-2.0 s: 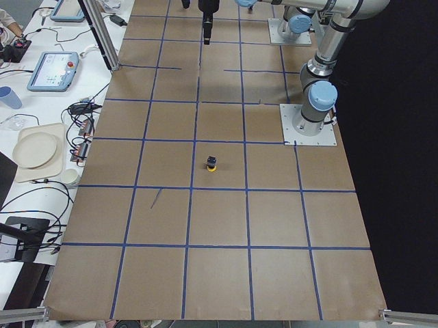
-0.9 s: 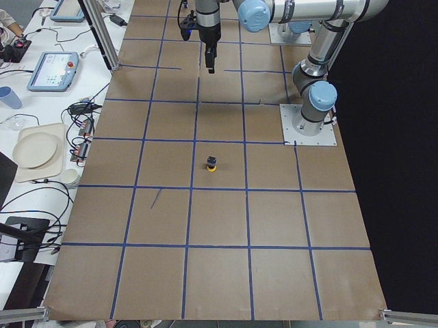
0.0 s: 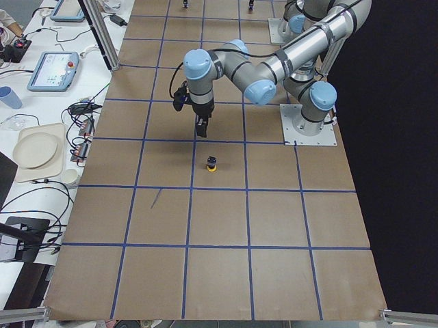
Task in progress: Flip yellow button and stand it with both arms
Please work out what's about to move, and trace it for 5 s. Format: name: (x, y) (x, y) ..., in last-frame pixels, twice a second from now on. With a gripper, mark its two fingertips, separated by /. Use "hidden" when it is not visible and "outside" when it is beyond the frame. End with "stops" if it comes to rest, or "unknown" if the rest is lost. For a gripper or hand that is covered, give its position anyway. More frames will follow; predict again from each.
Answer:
robot's left gripper: (205, 141)/(209, 123) (206, 161)/(211, 143) (210, 168)/(215, 150) (210, 169)/(216, 153) (210, 170)/(216, 155) (212, 167)/(215, 158) (212, 162)/(214, 156) (220, 131)/(221, 124) (230, 84)/(230, 77) (229, 36)/(228, 29) outside

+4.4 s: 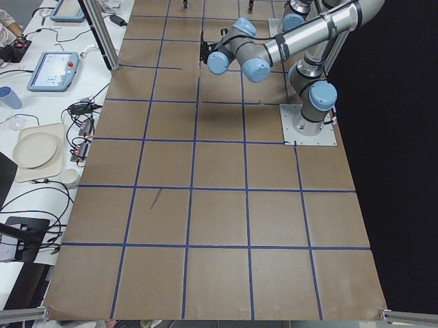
robot's left gripper: (229, 43)/(228, 35) outside outside outside outside outside outside outside outside outside outside

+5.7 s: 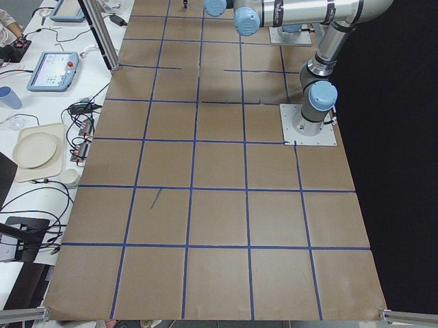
robot's left gripper: outside outside outside outside outside (200, 18)/outside (203, 37)/(199, 19) (202, 43)/(202, 28) (207, 49)/(208, 35) stops
robot's right gripper: outside outside outside outside outside (211, 1)/outside (213, 3)/outside (213, 4)/(213, 1) stops

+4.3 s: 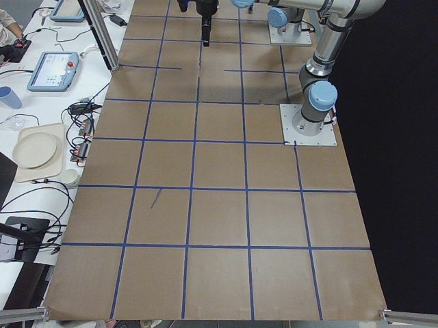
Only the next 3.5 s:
robot's right gripper: (214, 5)/(214, 1) (216, 5)/(215, 1) (216, 3)/outside outside outside outside outside outside

